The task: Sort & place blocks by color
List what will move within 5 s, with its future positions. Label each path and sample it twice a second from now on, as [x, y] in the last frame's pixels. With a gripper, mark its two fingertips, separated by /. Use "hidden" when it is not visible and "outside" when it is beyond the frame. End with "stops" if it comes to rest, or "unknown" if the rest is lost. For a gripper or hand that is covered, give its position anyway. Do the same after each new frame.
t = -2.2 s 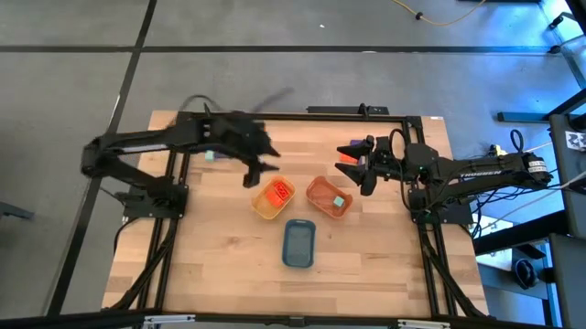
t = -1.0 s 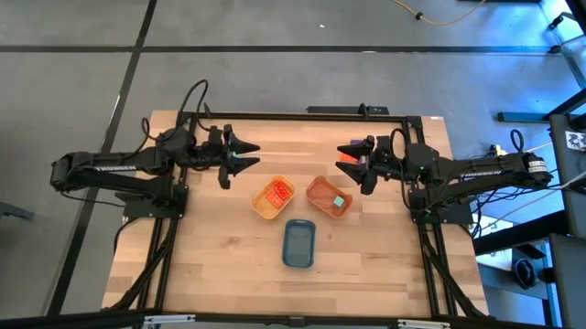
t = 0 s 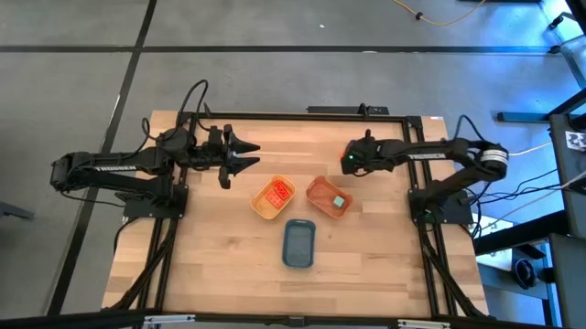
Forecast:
purple block: hidden hidden hidden hidden [376, 143] [363, 141] [345, 158] [329, 187] [313, 217] [302, 236] [299, 235]
robot's right gripper: [354, 165]/[370, 163] [356, 166]/[367, 165] [360, 162]/[366, 162] [361, 166]/[367, 166] [375, 158]/[378, 158] [360, 150]/[362, 149] [338, 162]/[338, 160] [339, 161]/[339, 158] [324, 219]/[323, 216] [311, 242]/[311, 239] [306, 239]/[306, 235]

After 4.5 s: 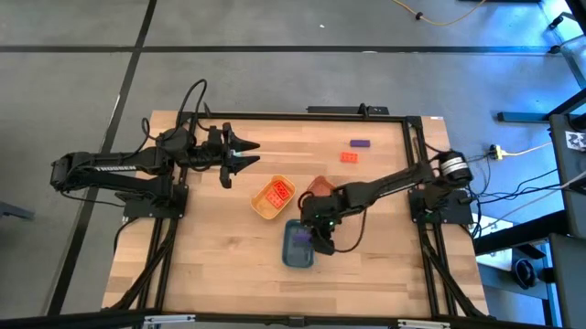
robot's left gripper: [260, 146]/[260, 157] [260, 146]/[260, 157] [260, 146]/[260, 157] [260, 146]/[260, 157] [259, 145]/[260, 155] [259, 144]/[260, 154] [259, 143]/[260, 154] [243, 123]/[250, 129] [221, 142]/[228, 152] [228, 146]/[227, 158] [229, 148]/[228, 160]
robot's right gripper: [311, 242]/[311, 239] [306, 239]/[306, 235] [306, 238]/[306, 234] [307, 239]/[307, 225] [332, 209]/[334, 197] [335, 168]/[337, 154] stops

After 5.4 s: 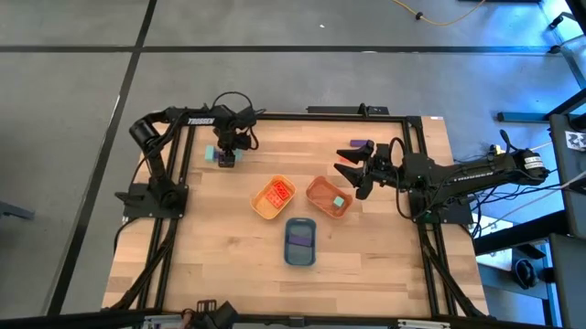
purple block: [223, 154] [223, 154] [222, 150] hidden [259, 126] [270, 151] [283, 167] [302, 190] hidden hidden hidden
robot's left gripper: [227, 151]/[226, 163] [226, 153]/[226, 160] [225, 148]/[225, 152] [236, 120]/[238, 125] [261, 119]/[263, 124] [271, 148]/[272, 152] [277, 151]/[278, 156] [313, 215]/[312, 221] [309, 233]/[307, 239] [306, 232]/[303, 239] [306, 226]/[304, 234]

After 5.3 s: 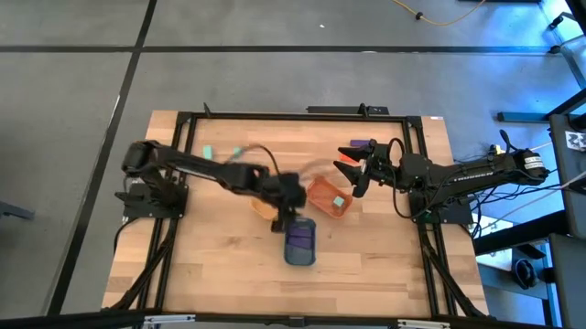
purple block: [360, 143] [360, 143] [360, 143] [360, 143] [360, 143] [360, 143] hidden hidden hidden [363, 168] [349, 167]
robot's left gripper: [303, 207]/[302, 215] [285, 155]/[286, 163] [265, 165]/[264, 172] [265, 165]/[264, 172] [265, 163]/[265, 170] [265, 163]/[265, 170] [265, 160]/[265, 167] [265, 160]/[265, 167] [263, 159]/[263, 165] [263, 156]/[263, 163] [264, 162]/[263, 169]
robot's right gripper: [334, 162]/[338, 150] [334, 163]/[338, 150] [333, 172]/[335, 158] [333, 167]/[335, 155] [350, 139]/[363, 134] [358, 146]/[368, 138] [361, 149]/[366, 138] [362, 150]/[365, 143] [366, 145]/[369, 141] [365, 168]/[368, 165] [343, 173]/[343, 169]

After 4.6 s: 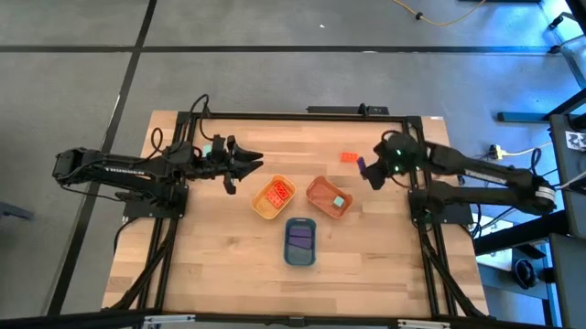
purple block: [363, 168] [345, 167] [341, 170] [322, 206] [304, 238] [299, 249] stops
robot's right gripper: [361, 174]/[364, 171] [343, 173]/[342, 169] [343, 173]/[342, 169] [320, 212]/[320, 207] [303, 253]/[303, 247] [302, 257]/[303, 251] [302, 260]/[303, 248] [325, 242]/[325, 227] [343, 215]/[344, 204] [344, 186]/[343, 172] [343, 182]/[343, 169]

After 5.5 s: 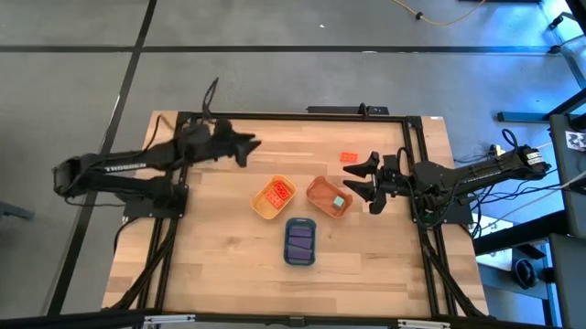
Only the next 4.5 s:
teal cube: hidden [237, 152] [237, 152] [237, 152] hidden hidden hidden [269, 164] [300, 179] [322, 190]
robot's left gripper: [256, 137]/[261, 142] [232, 143]/[245, 145] [230, 143]/[243, 144] [232, 153]/[245, 154] [234, 154]/[242, 154] [252, 137]/[257, 139] [266, 154]/[267, 160] [273, 163]/[274, 169] [305, 179]/[306, 185] [329, 192]/[331, 198]

